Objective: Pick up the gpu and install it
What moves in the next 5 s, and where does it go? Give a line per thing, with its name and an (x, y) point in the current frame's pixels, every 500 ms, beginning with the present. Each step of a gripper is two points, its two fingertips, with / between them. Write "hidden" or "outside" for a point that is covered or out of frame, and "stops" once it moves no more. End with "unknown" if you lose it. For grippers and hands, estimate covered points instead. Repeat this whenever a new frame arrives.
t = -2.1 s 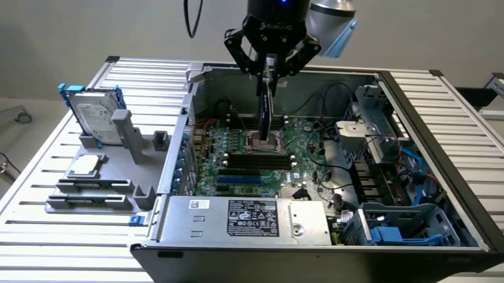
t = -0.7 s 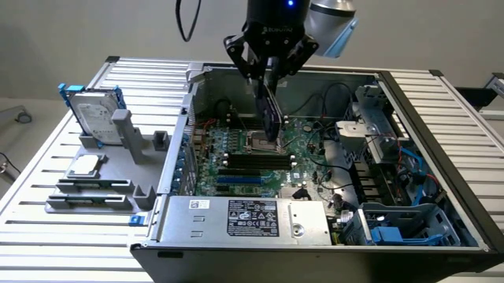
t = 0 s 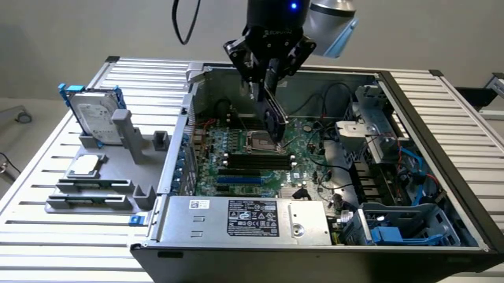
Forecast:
graphics card with black cooler: (265, 98) (264, 98) (264, 98) (263, 99) (263, 99) (262, 100) (262, 103) (262, 105) (262, 109) (261, 112) (261, 115)
gripper: (267, 95)/(258, 97) (266, 97)/(258, 99) (266, 96)/(258, 99) (267, 94)/(259, 97) (266, 93)/(259, 97) (266, 95)/(260, 99) (266, 97)/(260, 102) (265, 100)/(260, 105) (265, 102)/(261, 108) (264, 105)/(261, 111) (264, 108)/(261, 114)

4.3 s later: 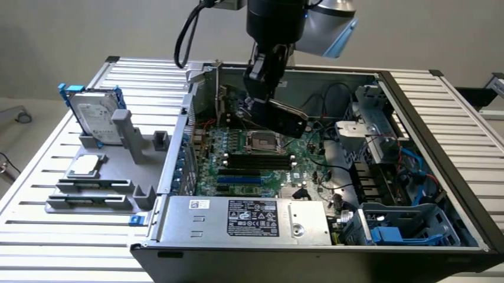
graphics card with black cooler: (261, 111) (261, 114) (261, 117) (261, 120) (260, 124) (259, 129) (258, 136) (257, 142) (256, 148) (254, 153) (251, 156)
gripper: (264, 104)/(261, 110) (264, 107)/(261, 113) (263, 110)/(261, 116) (263, 113)/(262, 119) (262, 118)/(261, 124) (261, 123)/(261, 130) (261, 130)/(260, 136) (260, 136)/(260, 143) (260, 141)/(260, 148) (258, 145)/(258, 152) (252, 148)/(253, 156)

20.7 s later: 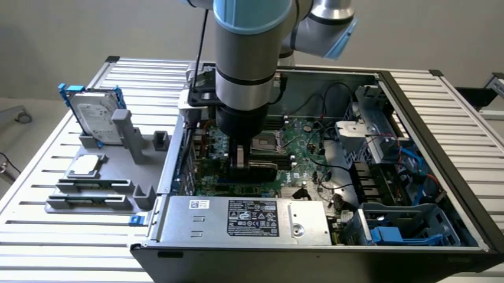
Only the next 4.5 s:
gripper: (236, 161)/(237, 175) (236, 156)/(237, 177) (236, 153)/(237, 175) (236, 151)/(237, 170) (236, 151)/(237, 162) (236, 153)/(237, 154) stops

